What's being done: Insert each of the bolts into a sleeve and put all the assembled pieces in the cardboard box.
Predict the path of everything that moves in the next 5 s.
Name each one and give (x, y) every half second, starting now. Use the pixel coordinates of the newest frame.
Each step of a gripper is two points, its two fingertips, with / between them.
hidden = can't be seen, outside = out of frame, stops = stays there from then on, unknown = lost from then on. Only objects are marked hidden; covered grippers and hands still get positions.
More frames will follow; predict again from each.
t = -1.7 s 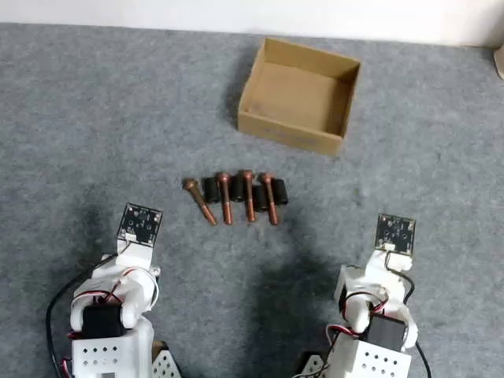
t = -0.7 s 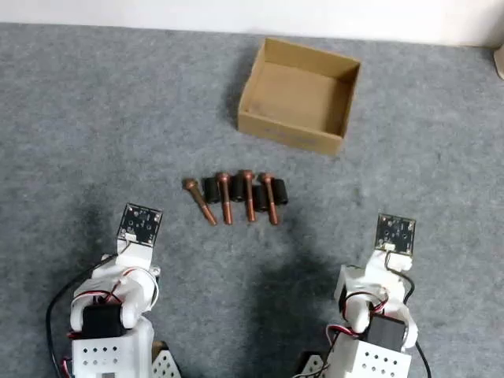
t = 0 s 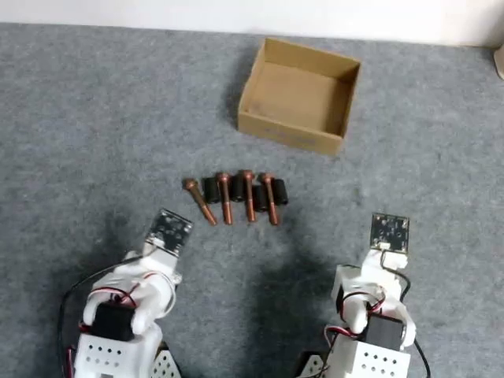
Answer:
left gripper: (154, 265)/(160, 268) (143, 257)/(149, 259) (135, 242)/(141, 244) (144, 204)/(151, 207) (172, 185)/(180, 187) (179, 187)/(188, 188) (177, 187)/(188, 188) (175, 186)/(186, 188) (174, 186)/(185, 187) stops
right gripper: (356, 267)/(363, 269) (351, 256)/(358, 257) (347, 248)/(354, 249) (345, 253)/(352, 254) (345, 253)/(352, 254) (342, 252)/(349, 253) (313, 218)/(321, 217) (293, 202)/(304, 201) (277, 193)/(290, 192) (268, 186)/(284, 185) (279, 189)/(298, 189)

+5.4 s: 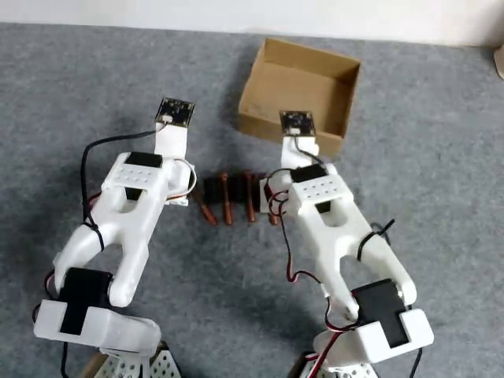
copper bolt: (270, 198) (270, 198) (270, 198) (272, 198) (277, 199) (284, 199) (294, 202) (295, 213) stops
right gripper: (279, 193)/(298, 192) (265, 191)/(285, 190) (268, 192)/(289, 191) (268, 195)/(291, 194) (271, 196)/(295, 195) (279, 195)/(302, 195) (291, 195)/(315, 195) (299, 187)/(324, 184) (296, 182)/(321, 179) (305, 166)/(330, 164) (307, 164)/(332, 163)

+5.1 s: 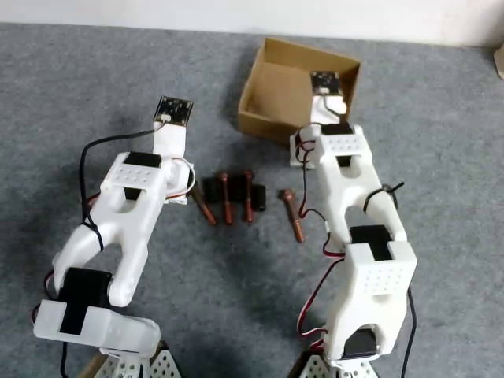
black sleeve: hidden hidden hidden hidden hidden hidden hidden (326, 171) (328, 175) (335, 180) (339, 183)
right gripper: (307, 163)/(332, 163) (309, 166)/(333, 169) (310, 164)/(334, 172) (314, 166)/(336, 177) (319, 171)/(340, 183) (313, 169)/(335, 177) (313, 164)/(335, 173) (318, 163)/(338, 175) (319, 169)/(337, 180) (327, 173)/(342, 184) (332, 179)/(346, 189)

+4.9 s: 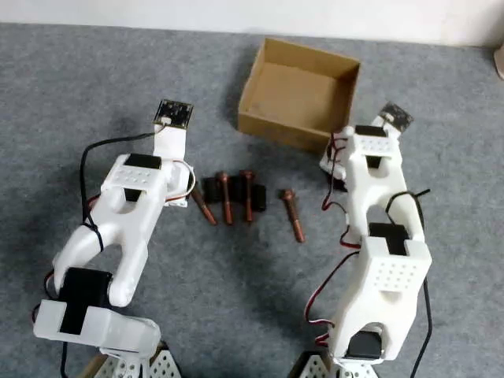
copper bolt: (199, 201) (199, 201) (199, 201) (198, 203) (199, 203) (201, 202) (201, 169) (215, 166) (228, 180) (240, 183) (247, 186)
black sleeve: (339, 183) hidden hidden (325, 219) (323, 221) (324, 217) (301, 206) (267, 207) (259, 210) (259, 216) (259, 220)
left gripper: (172, 184)/(187, 186) (181, 187)/(198, 189) (188, 190)/(207, 193) (186, 195)/(205, 195) (190, 196)/(206, 194) (196, 192)/(206, 191) (196, 159)/(207, 159) (209, 160)/(221, 159) (220, 176)/(234, 173) (232, 178)/(246, 175) (239, 181)/(252, 177)
right gripper: (332, 176)/(346, 187) (331, 187)/(345, 193) (328, 199)/(343, 202) (320, 220)/(335, 221) (316, 227)/(331, 227) (317, 222)/(332, 223) (293, 210)/(309, 207) (259, 210)/(275, 205) (251, 213)/(266, 208) (251, 218)/(267, 213) (251, 222)/(267, 216)

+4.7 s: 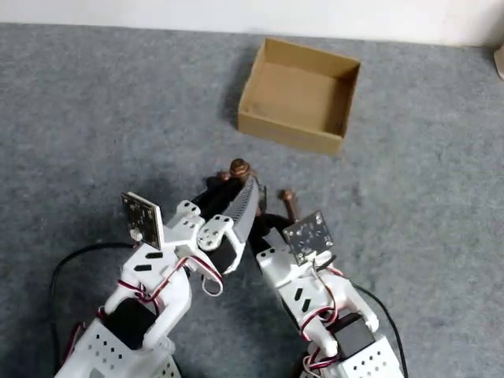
copper bolt: (247, 185) (247, 186) (243, 185) (245, 190) (252, 202) (259, 211) (267, 216) (276, 220) (288, 208) (310, 101) hidden
black sleeve: (259, 220) (259, 220) (257, 224) (257, 225) (261, 224) (265, 224) (271, 225) (276, 226) (288, 209) (310, 102) hidden
left gripper: (239, 180)/(252, 176) (239, 181)/(252, 177) (234, 179)/(247, 174) (237, 184)/(250, 179) (245, 197)/(260, 192) (242, 200)/(267, 198) (230, 196)/(273, 196) (219, 191)/(278, 195) (207, 180)/(213, 177) (195, 173)/(202, 172) (195, 173)/(202, 171)
right gripper: (251, 221)/(267, 216) (251, 222)/(267, 217) (248, 226)/(265, 220) (249, 226)/(265, 220) (253, 224)/(269, 218) (258, 224)/(275, 217) (263, 224)/(279, 217) (268, 224)/(284, 217) (280, 206)/(297, 201) (302, 106)/(317, 100) (311, 108)/(327, 104)

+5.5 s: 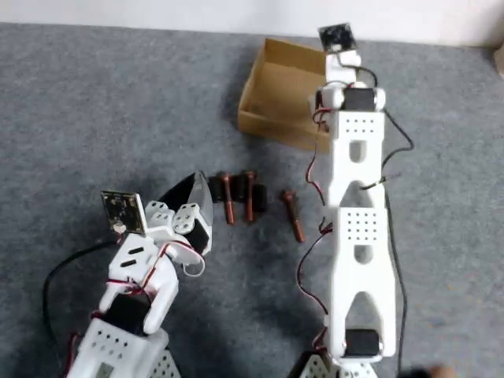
left gripper: (195, 172)/(202, 171) (195, 172)/(202, 171) (194, 173)/(200, 172) (188, 177)/(194, 175) (182, 180)/(188, 176) (177, 180)/(184, 176) stops
right gripper: (320, 110)/(337, 108) (328, 89)/(347, 88) (330, 89)/(349, 89) (310, 172)/(325, 170) (279, 216)/(293, 214) (252, 204)/(269, 204) (253, 200)/(271, 201) stops

